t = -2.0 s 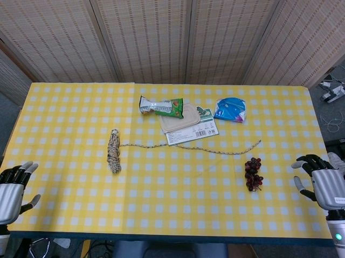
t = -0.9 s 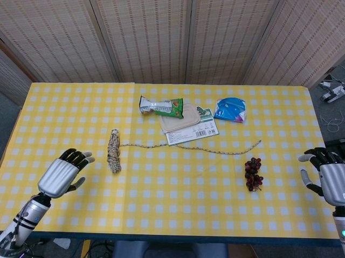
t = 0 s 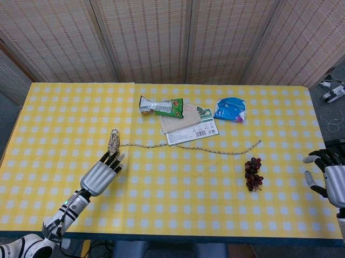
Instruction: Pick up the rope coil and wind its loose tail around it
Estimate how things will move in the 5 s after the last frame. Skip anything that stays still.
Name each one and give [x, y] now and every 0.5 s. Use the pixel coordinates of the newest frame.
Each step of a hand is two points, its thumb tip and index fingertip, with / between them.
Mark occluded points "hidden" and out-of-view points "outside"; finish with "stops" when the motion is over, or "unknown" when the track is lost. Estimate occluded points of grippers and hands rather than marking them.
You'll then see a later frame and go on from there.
speckled rope coil: [114, 151] [114, 151] [111, 148] [109, 153] [107, 155] [107, 155] [107, 155] [108, 155] [111, 150] [113, 140] [119, 126]
left robot hand: [120, 171]/[124, 154] [120, 174]/[125, 166] [106, 170]/[109, 164] [88, 168]/[93, 154] [83, 167]/[89, 145] [96, 166]/[97, 146] [105, 165]/[102, 146] [103, 163]/[102, 146] [105, 159]/[102, 145] [104, 148]/[101, 135] [111, 135]/[106, 121]
right robot hand: [307, 172]/[303, 161] [308, 173]/[305, 162] [309, 173]/[305, 162] [310, 173]/[306, 162] [311, 174]/[308, 162] [313, 174]/[309, 163] [314, 174]/[310, 163] [315, 175]/[311, 163] [315, 174]/[311, 164] [304, 171]/[301, 160] [270, 159]/[265, 149]

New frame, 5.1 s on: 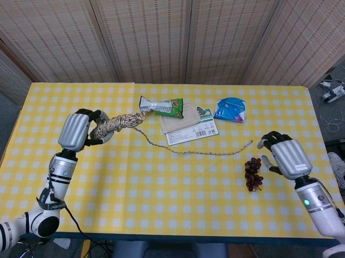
speckled rope coil: [120, 123] [121, 120] [119, 122] [118, 124] [117, 125] [115, 125] [115, 125] [113, 124] [119, 123] [133, 124] [149, 140]
left robot hand: [112, 133]/[107, 118] [114, 131]/[108, 116] [112, 132]/[107, 118] [112, 134]/[107, 121] [111, 135]/[106, 121] [110, 135]/[104, 121] [109, 135]/[104, 121] [107, 134]/[102, 121] [113, 133]/[109, 120] [126, 133]/[121, 120] [146, 147]/[143, 134]
right robot hand: [263, 156]/[258, 147] [227, 154]/[222, 145] [216, 156]/[211, 147] [213, 157]/[209, 150] [210, 158]/[206, 152] [208, 158]/[205, 154] [208, 158]/[206, 155] [209, 157]/[207, 154] [199, 154]/[196, 150] [182, 149]/[179, 145] [154, 134]/[149, 128]

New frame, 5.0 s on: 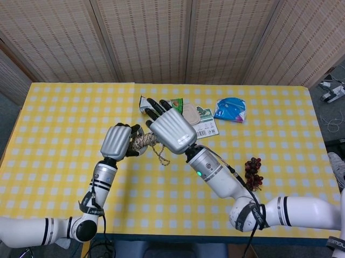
speckled rope coil: [149, 140] [164, 152] [148, 136] [125, 111] [109, 104] [121, 117] [135, 133] [148, 147] [152, 147] [149, 138] [141, 124]
left robot hand: [146, 147]/[143, 134] [158, 159]/[156, 144] [141, 145]/[137, 131] [119, 124]/[112, 109] [106, 114]/[97, 103] [115, 127]/[108, 115] [129, 142]/[125, 129] [143, 155]/[141, 141] [147, 156]/[144, 140] [143, 148]/[139, 131] [136, 137]/[130, 120]
right robot hand: [154, 134]/[149, 128] [168, 112]/[163, 106] [200, 111]/[197, 106] [199, 133]/[196, 129] [184, 155]/[181, 151] [159, 158]/[156, 154] [144, 146]/[140, 141] [145, 131]/[141, 126] [155, 125]/[151, 120] [165, 126]/[162, 121] [165, 140]/[161, 134]

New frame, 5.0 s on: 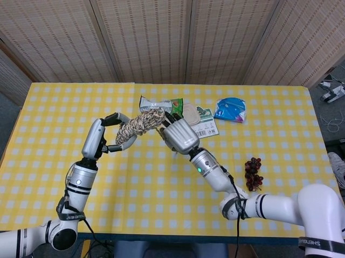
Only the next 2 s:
speckled rope coil: [141, 124] [135, 118] [131, 121] [121, 121] [115, 120]
left robot hand: [136, 137]/[130, 120] [130, 130]/[123, 114] [125, 132]/[119, 117] [116, 131]/[110, 117] [111, 130]/[105, 117]
right robot hand: [165, 140]/[161, 134] [161, 145]/[157, 139] [187, 145]/[174, 117] [235, 155]/[226, 122] [266, 168]/[265, 135]

